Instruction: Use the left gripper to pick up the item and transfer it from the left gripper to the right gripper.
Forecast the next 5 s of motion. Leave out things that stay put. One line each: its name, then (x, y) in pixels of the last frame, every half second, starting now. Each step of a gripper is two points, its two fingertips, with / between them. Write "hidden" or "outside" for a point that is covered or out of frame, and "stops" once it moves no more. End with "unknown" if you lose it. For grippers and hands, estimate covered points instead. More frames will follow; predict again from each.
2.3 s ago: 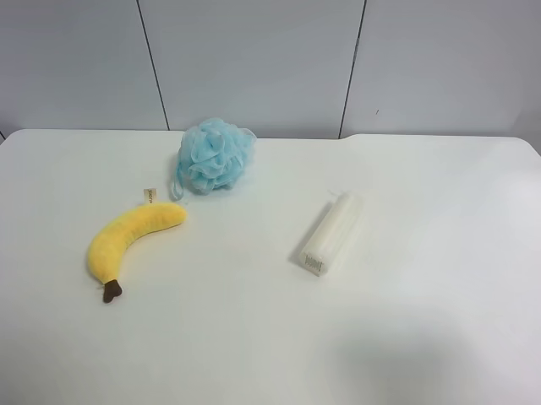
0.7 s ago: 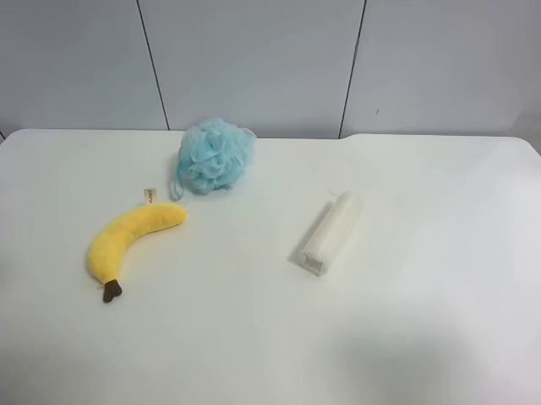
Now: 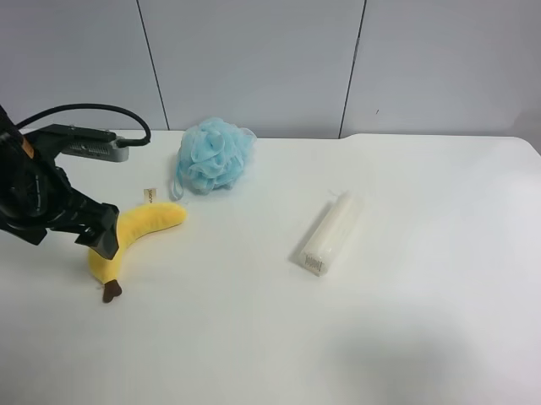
yellow plush banana: (127, 235) (127, 235) (131, 234) (138, 231) (109, 219) (108, 186) (181, 194) (250, 194) (250, 196) (267, 204) (284, 212)
left gripper: (111, 258)/(36, 245) (137, 277)/(72, 264) (130, 274)/(91, 267) (115, 271)/(98, 265) (78, 263)/(59, 255) (67, 233)/(46, 220) (129, 236)/(106, 220) (191, 229)/(167, 211) (189, 230)/(166, 210) (202, 241)/(180, 221) (217, 251)/(193, 230)
right gripper: outside outside outside outside outside outside outside (488, 233)/(536, 154) (363, 236)/(405, 153) (318, 245)/(360, 163) (282, 254)/(322, 173)

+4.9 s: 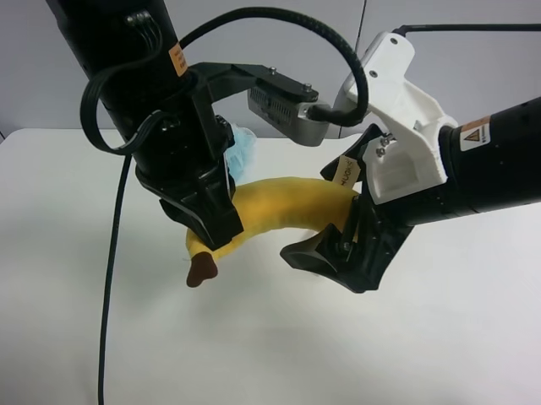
yellow plush banana: (281, 211) (300, 215) (298, 217) (293, 219) (292, 221) (292, 222) (292, 219) (290, 212) (301, 201) (306, 197) (361, 175)
left gripper: (214, 250)/(191, 230) (230, 257)/(206, 235) (234, 262)/(203, 241) (236, 268)/(197, 248) outside outside outside outside outside outside outside
right gripper: (281, 253)/(321, 172) (286, 261)/(325, 179) (295, 251)/(325, 192) (304, 239)/(325, 207) (306, 239)/(325, 209) (306, 240)/(325, 210) (306, 236)/(325, 207) (304, 228)/(323, 199) (303, 225)/(323, 198) (307, 221)/(328, 198) (366, 196)/(385, 178)

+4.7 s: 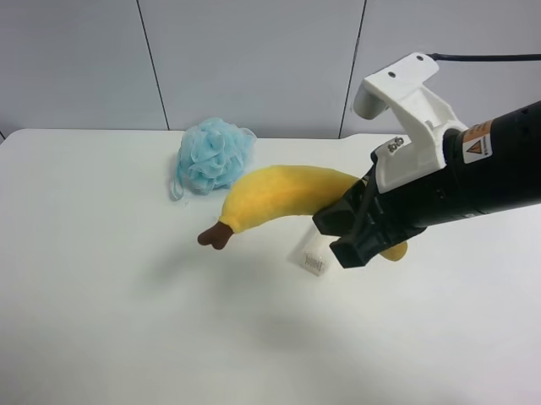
yellow plush banana: (306, 197) (404, 159) (425, 140) (418, 136) (389, 148) (363, 162) (355, 166) stops
right gripper: (313, 219)/(333, 198) (408, 179)/(425, 162) (423, 149)/(439, 139) (413, 140)/(428, 133) (385, 155)/(399, 149) (361, 176)/(377, 166) (351, 185)/(372, 171) (359, 161)/(403, 146) (419, 128)/(486, 113) (514, 102)/(536, 87) outside

